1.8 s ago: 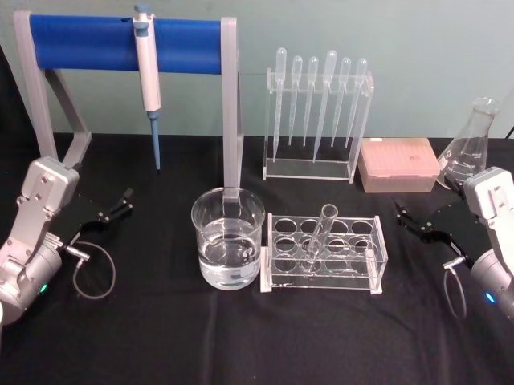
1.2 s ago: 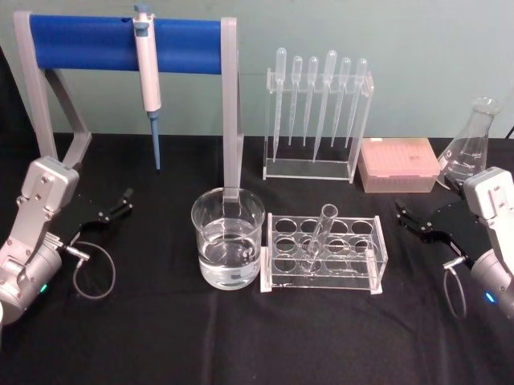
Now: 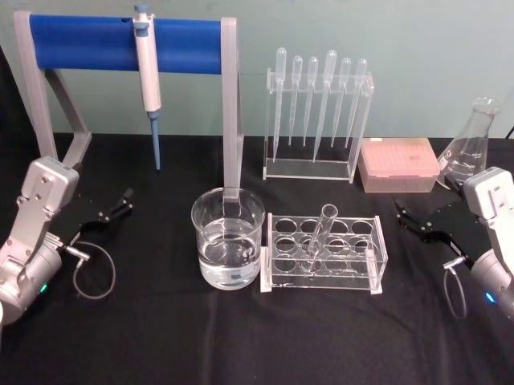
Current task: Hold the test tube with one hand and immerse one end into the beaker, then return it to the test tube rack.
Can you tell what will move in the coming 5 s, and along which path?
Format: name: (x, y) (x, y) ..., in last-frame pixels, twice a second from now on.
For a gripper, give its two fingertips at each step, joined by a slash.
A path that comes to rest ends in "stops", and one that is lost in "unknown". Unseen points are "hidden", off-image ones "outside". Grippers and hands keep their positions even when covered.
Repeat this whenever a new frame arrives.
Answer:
robot's right gripper: (400, 207)/(445, 182) (400, 207)/(445, 182) (399, 197)/(446, 174) (394, 193)/(440, 164) (374, 243)/(404, 198) (352, 264)/(371, 213) (327, 261)/(345, 210) (304, 252)/(322, 203) (304, 250)/(320, 204) (308, 238)/(316, 214) (312, 232)/(316, 220)

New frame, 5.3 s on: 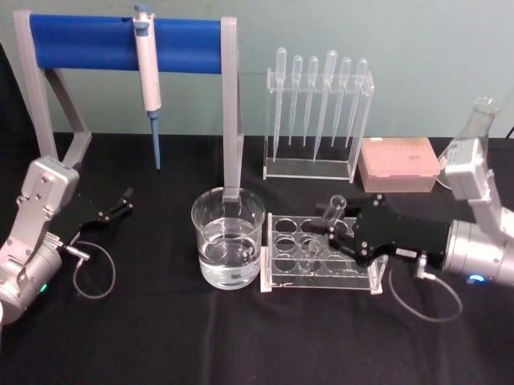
glass test tube: (324, 230) (329, 194) (332, 161) (332, 153) stops
robot's right gripper: (315, 228)/(319, 216) (321, 184)/(325, 171) (324, 147)/(328, 134) (322, 139)/(326, 127) stops

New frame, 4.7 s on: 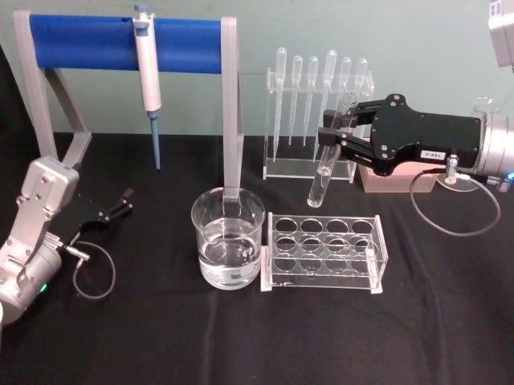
glass test tube: (332, 150) (332, 150) (332, 150) (326, 147) (304, 142) (267, 143) (244, 157) (241, 192) (239, 211) (240, 221) (238, 223)
robot's right gripper: (323, 139)/(327, 126) (323, 139)/(327, 126) (323, 139)/(327, 126) (320, 138)/(323, 125) (294, 123)/(298, 110) (248, 121)/(251, 107) (228, 152)/(231, 139) (229, 188)/(231, 175) (228, 206)/(231, 193) (228, 217)/(231, 204) (227, 221)/(230, 209)

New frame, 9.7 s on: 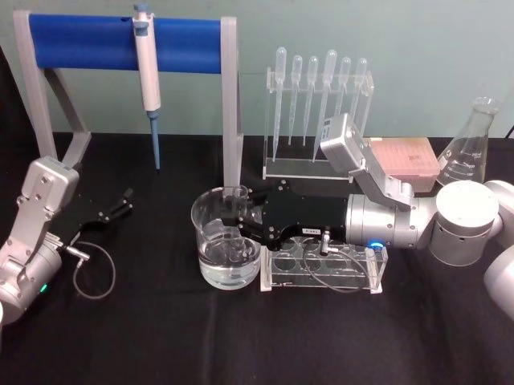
glass test tube: (238, 225) (238, 225) (238, 225) (238, 222) (237, 216) (240, 190) (257, 160) (301, 166) (330, 189) (334, 201) (332, 210)
robot's right gripper: (226, 221)/(230, 209) (226, 221)/(230, 209) (226, 221)/(230, 209) (226, 221)/(230, 209) (227, 219)/(230, 207) (228, 180)/(232, 167) (242, 149)/(247, 135) (300, 154)/(306, 139) (323, 186)/(329, 172) (326, 194)/(332, 181) (322, 202)/(328, 190)

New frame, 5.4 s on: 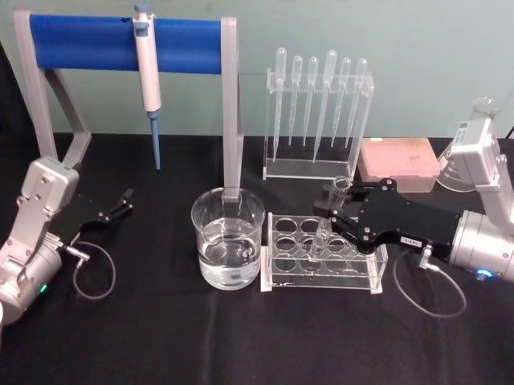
glass test tube: (328, 218) (325, 228) (325, 231) (325, 234) stops
robot's right gripper: (319, 211)/(325, 199) (316, 222)/(321, 210) (315, 224)/(321, 211) (308, 232)/(325, 197) (335, 166)/(374, 121) (429, 138)/(487, 117) (442, 169)/(498, 155) (435, 181)/(490, 168) stops

